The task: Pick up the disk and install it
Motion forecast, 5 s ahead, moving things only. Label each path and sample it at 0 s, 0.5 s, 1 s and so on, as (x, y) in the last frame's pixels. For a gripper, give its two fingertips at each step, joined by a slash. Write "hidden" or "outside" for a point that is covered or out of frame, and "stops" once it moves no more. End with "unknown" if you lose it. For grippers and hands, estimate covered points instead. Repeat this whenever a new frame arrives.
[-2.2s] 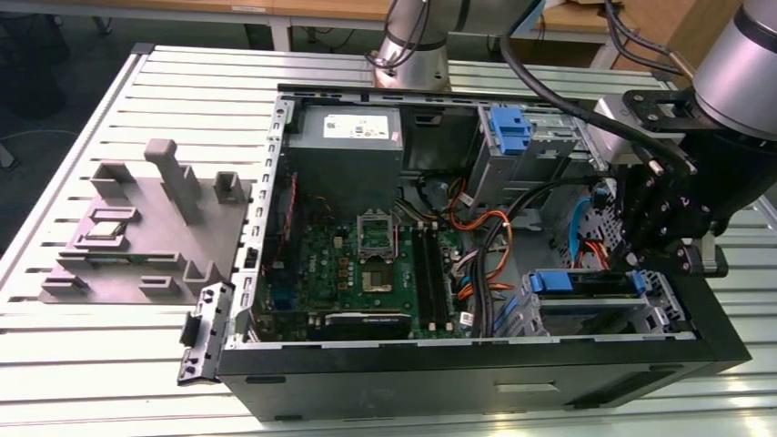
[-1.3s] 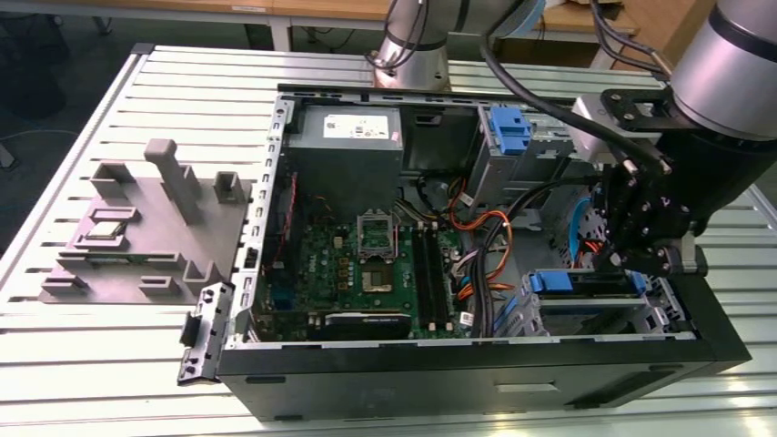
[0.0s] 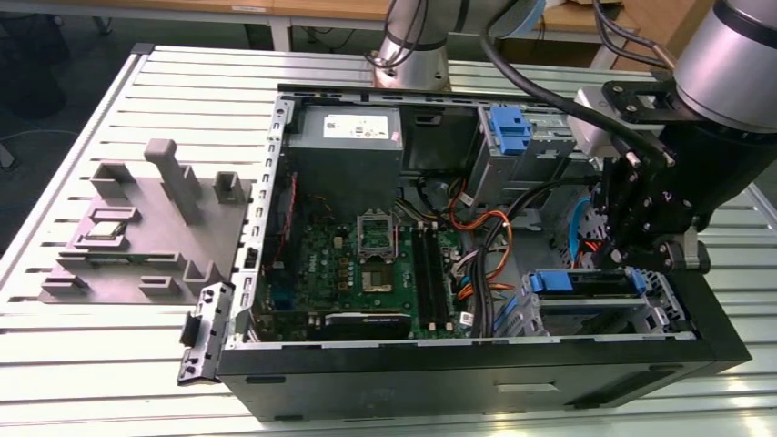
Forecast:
gripper: (606, 263)/(606, 263) (605, 263)/(605, 263) (602, 263)/(602, 263) (602, 262)/(602, 263) (606, 257)/(606, 257) (607, 246)/(607, 247) (600, 232)/(600, 232) (595, 223)/(595, 223) stops

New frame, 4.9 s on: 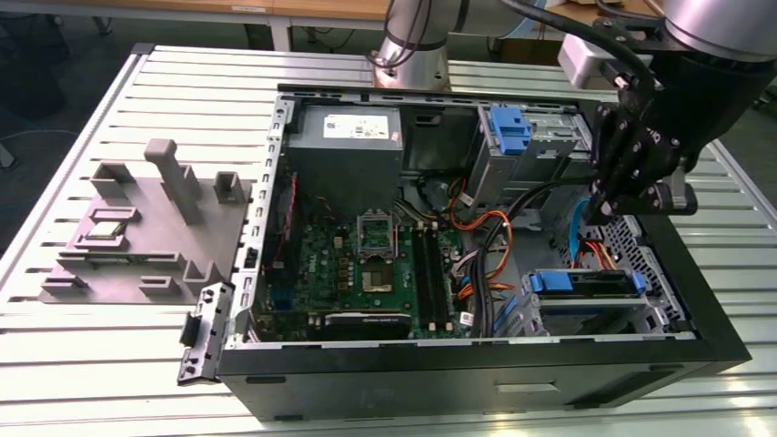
gripper: (596, 219)/(596, 219) (596, 216)/(596, 216) (593, 210)/(593, 210) (591, 207)/(592, 207) (591, 206)/(591, 206) (591, 206)/(591, 206) (592, 205)/(592, 205) (597, 197)/(597, 197) (601, 193)/(601, 193) (598, 186)/(598, 187) (598, 187)/(598, 187)

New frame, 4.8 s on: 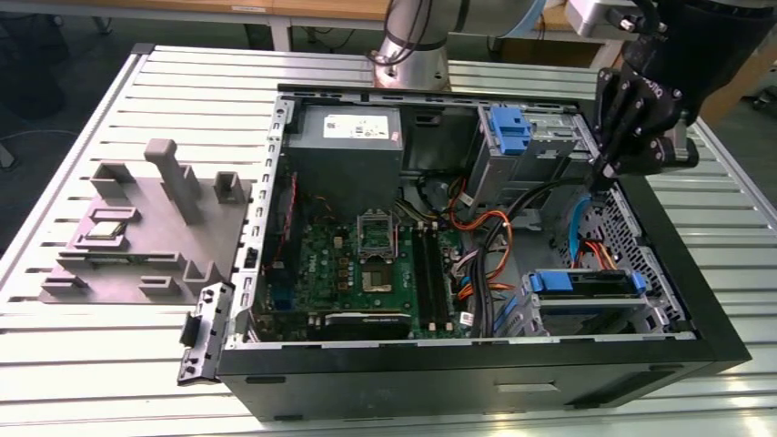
gripper: (597, 186)/(597, 186) (600, 188)/(601, 190) (597, 183)/(603, 193) (595, 182)/(604, 197) (596, 187)/(605, 202) (597, 193)/(607, 208) (596, 199)/(605, 214) (597, 207)/(602, 214) (599, 211)/(604, 219) (599, 213)/(605, 222) (599, 215)/(608, 227)

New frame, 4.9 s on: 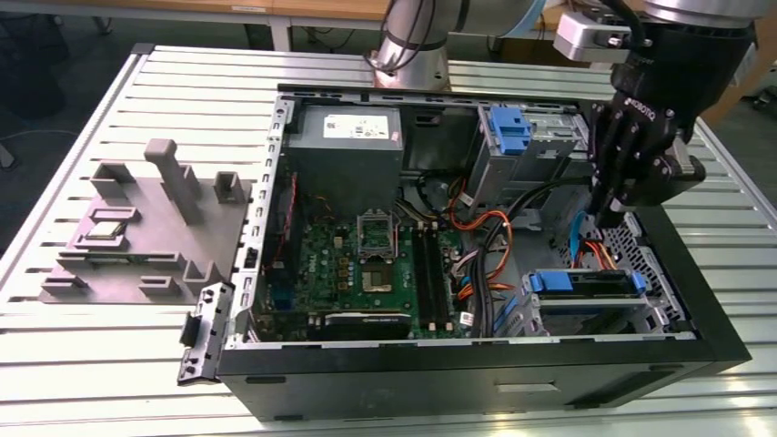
gripper: (599, 214)/(607, 226) (604, 223)/(607, 227) (605, 225)/(608, 229) (604, 226)/(607, 230) (604, 226)/(607, 230) (604, 226)/(607, 230) (604, 227)/(607, 231) (606, 229)/(609, 233) (595, 231)/(597, 235) (591, 236)/(593, 240) (592, 242)/(594, 247)

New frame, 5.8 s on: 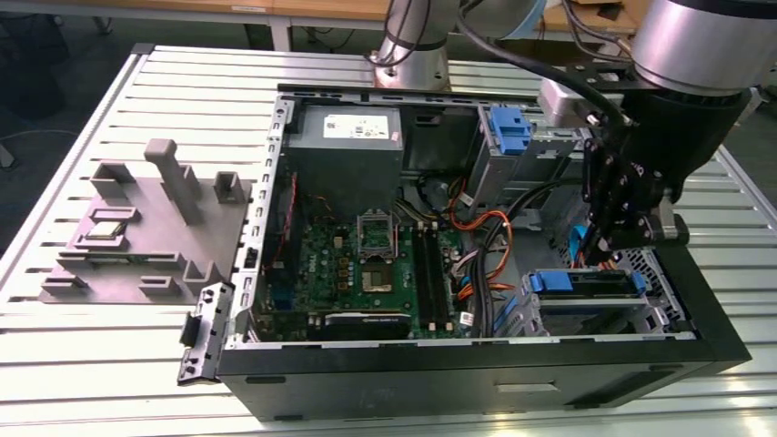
gripper: (594, 253)/(597, 258) (594, 253)/(597, 258) (597, 256)/(599, 261) (596, 261)/(599, 266) (595, 262)/(598, 267) (596, 264)/(598, 269) stops

